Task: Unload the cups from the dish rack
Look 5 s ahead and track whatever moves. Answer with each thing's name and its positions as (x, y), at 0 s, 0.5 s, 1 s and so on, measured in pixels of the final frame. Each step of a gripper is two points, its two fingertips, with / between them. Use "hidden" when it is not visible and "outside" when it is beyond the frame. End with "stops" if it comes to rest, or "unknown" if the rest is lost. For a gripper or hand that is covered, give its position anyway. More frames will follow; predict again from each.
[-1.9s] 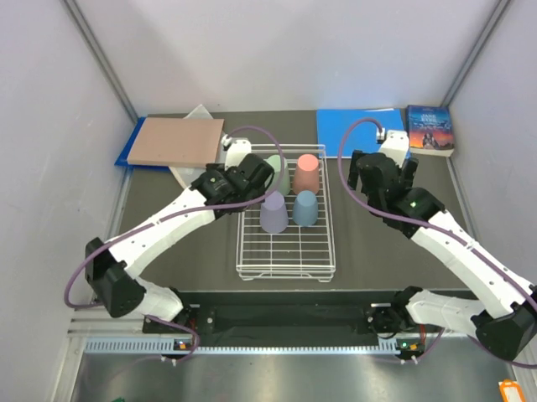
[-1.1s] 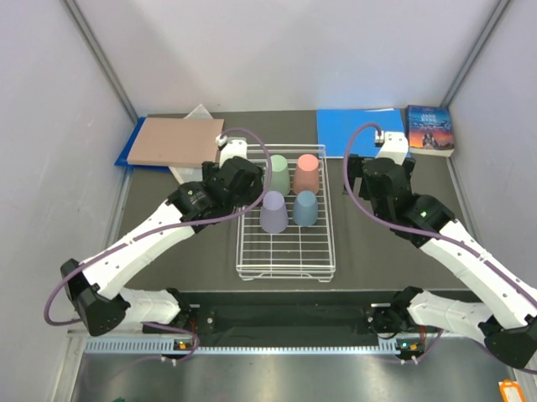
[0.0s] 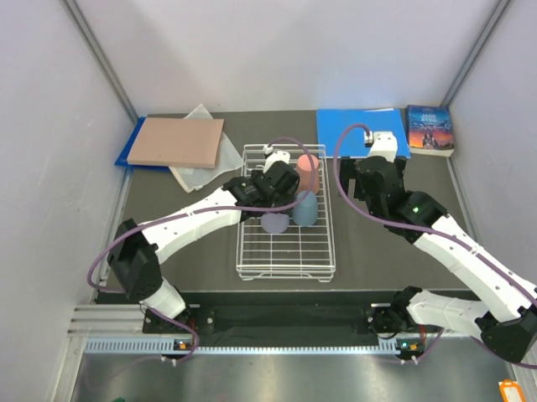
large purple cup: (274, 213) (270, 206) (275, 170) (283, 159) (292, 149) (314, 153) (375, 170) (415, 177) stops
robot's left gripper: (264, 200)/(286, 204) (259, 187)/(281, 190) (251, 154)/(276, 154) (256, 143)/(265, 134) (274, 136)/(274, 128) (290, 147)/(290, 137) (261, 158)/(277, 142) (234, 183)/(257, 167) (231, 195)/(256, 181) stops
robot's right gripper: (346, 178)/(381, 177) (346, 178)/(381, 177) (343, 174)/(378, 174) (329, 155)/(347, 155) (317, 150)/(328, 148) (306, 148)/(306, 148) (398, 116)/(400, 117) (406, 176)/(407, 177) (405, 175)/(406, 176) (400, 170)/(406, 174) (398, 132)/(419, 147)

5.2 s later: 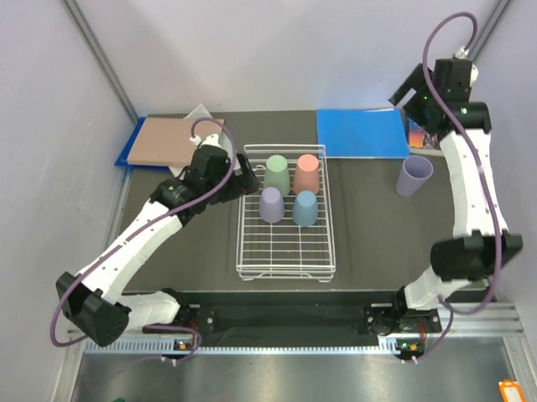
small purple cup: (272, 205) (272, 205) (271, 205) (270, 189) (282, 156) (298, 164) (311, 163) (355, 167) (421, 199) (415, 211) (415, 208)
robot's left gripper: (231, 192)/(259, 183) (249, 193)/(279, 193) (262, 202)/(282, 204) (256, 186)/(279, 187) (269, 156)/(279, 149) (288, 163)/(290, 154) (298, 168)/(300, 159) (272, 161)/(286, 143) (242, 185)/(264, 167) (235, 187)/(258, 170) (235, 191)/(259, 175)
robot's right gripper: (392, 100)/(417, 119) (334, 152)/(359, 159) (335, 160)/(360, 164) (339, 163)/(366, 167) (333, 162)/(352, 166) (325, 166)/(335, 166) (298, 168)/(298, 168) (354, 155)/(356, 155) (407, 210)/(408, 212) (402, 205)/(404, 207) (402, 206)/(404, 207)

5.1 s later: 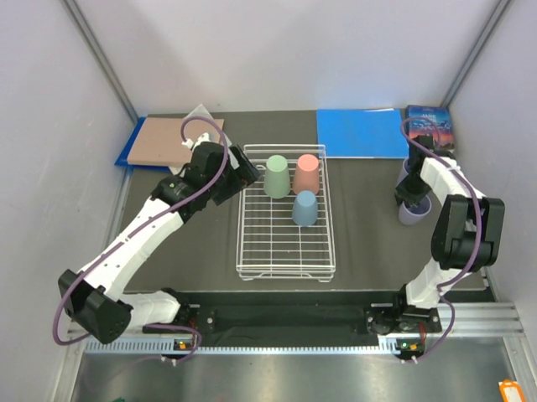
blue cup: (305, 209) (305, 209) (305, 209) (305, 209) (305, 209) (305, 209) (304, 208) (312, 198) (316, 187) (295, 185) (280, 194)
robot's left gripper: (235, 190)/(260, 174) (235, 190)/(260, 174) (235, 190)/(260, 175) (228, 190)/(254, 176) (212, 197)/(241, 184) (211, 198)/(240, 185) (211, 200)/(240, 187) (214, 201)/(242, 189) (249, 187)/(259, 175) (269, 191)/(271, 180) (273, 191)/(273, 184)
robot's right gripper: (402, 207)/(403, 208) (400, 204)/(404, 207) (398, 182)/(405, 187) (342, 156)/(365, 163) (294, 181)/(324, 175) (291, 200)/(320, 193) (301, 202)/(311, 200) (300, 178)/(316, 174) (321, 191)/(332, 194) (309, 184)/(315, 186) (293, 192)/(299, 193)

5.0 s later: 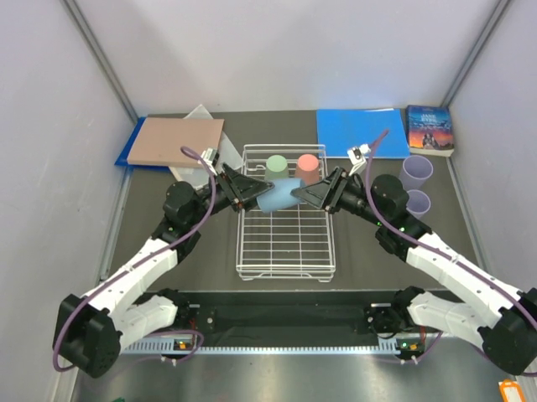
blue cup: (280, 194) (274, 190) (227, 159) (212, 204) (217, 223) stops
pink cup: (306, 176) (306, 176) (306, 176) (306, 176) (306, 176) (306, 176) (306, 176) (306, 176) (306, 176) (310, 164) (314, 155)
robot's left gripper: (273, 191)/(273, 184) (272, 184)/(272, 184) (233, 147)/(234, 147) (223, 198)/(224, 197) (229, 222)/(230, 222) (224, 220)/(235, 218) (204, 190)/(234, 181) (190, 191)/(220, 178) (188, 196)/(218, 183) (189, 197)/(218, 184) (205, 188)/(230, 173)
robot's right gripper: (293, 192)/(299, 193) (292, 189)/(301, 191) (318, 169)/(339, 173) (326, 180)/(349, 183) (327, 182)/(350, 185) (327, 183)/(350, 185) (322, 176)/(347, 178) (299, 163)/(325, 162) (294, 167)/(317, 165) (301, 164)/(319, 163) (339, 136)/(350, 140)

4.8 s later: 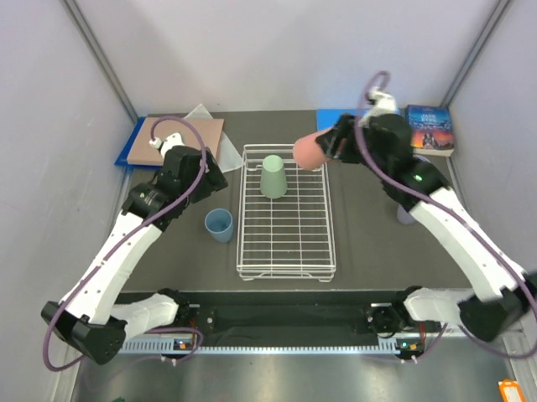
pink cup: (317, 148) (308, 168) (296, 178) (275, 187) (284, 169) (277, 168) (273, 174) (263, 168) (241, 165) (203, 160) (179, 209)
robot's left gripper: (195, 191)/(223, 178) (243, 171)/(255, 158) (261, 161)/(263, 149) (262, 159)/(264, 148) (242, 163)/(252, 150) (259, 166)/(265, 155) (268, 165)/(269, 162) (277, 155)/(278, 154) (272, 160)/(276, 159) (207, 149)/(211, 148) (187, 205)/(191, 203)
robot's right gripper: (321, 139)/(339, 141) (324, 160)/(325, 166) (314, 168)/(313, 171) (292, 170)/(292, 173) (302, 155)/(306, 157) (294, 154)/(298, 157) (283, 166)/(285, 169) (295, 162)/(304, 165) (341, 166)/(361, 172) (344, 167)/(366, 172) (333, 167)/(354, 171)

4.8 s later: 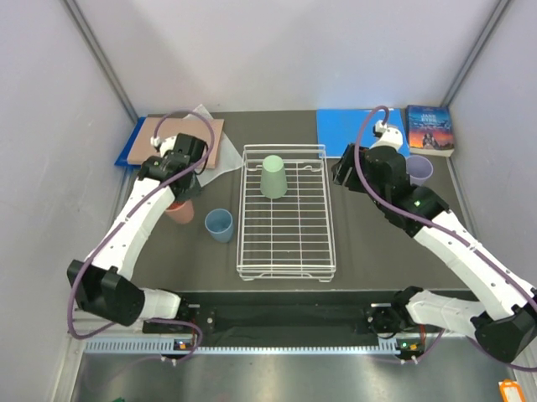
pink cup: (178, 203) (183, 223) (186, 227) (184, 227) stops
large green cup: (274, 177) (274, 177) (274, 177) (274, 177) (274, 177) (274, 177) (274, 177) (274, 177) (273, 177) (265, 154) (254, 136)
robot's left gripper: (185, 197)/(189, 196) (193, 224)/(197, 222) (197, 222)/(200, 221) (193, 221)/(197, 220) (190, 222)/(197, 219) (171, 184)/(196, 170) (232, 169)/(262, 164) (251, 164)/(280, 165) (263, 168)/(284, 169) (249, 157)/(271, 157) (232, 131)/(246, 121)
robot's right gripper: (334, 167)/(355, 171) (330, 171)/(350, 174) (329, 174)/(349, 177) (327, 175)/(347, 177) (327, 175)/(346, 177) (325, 175)/(345, 177) (325, 174)/(345, 176) (327, 174)/(348, 176) (329, 172)/(349, 173) (329, 172)/(350, 173) (327, 166)/(343, 168)

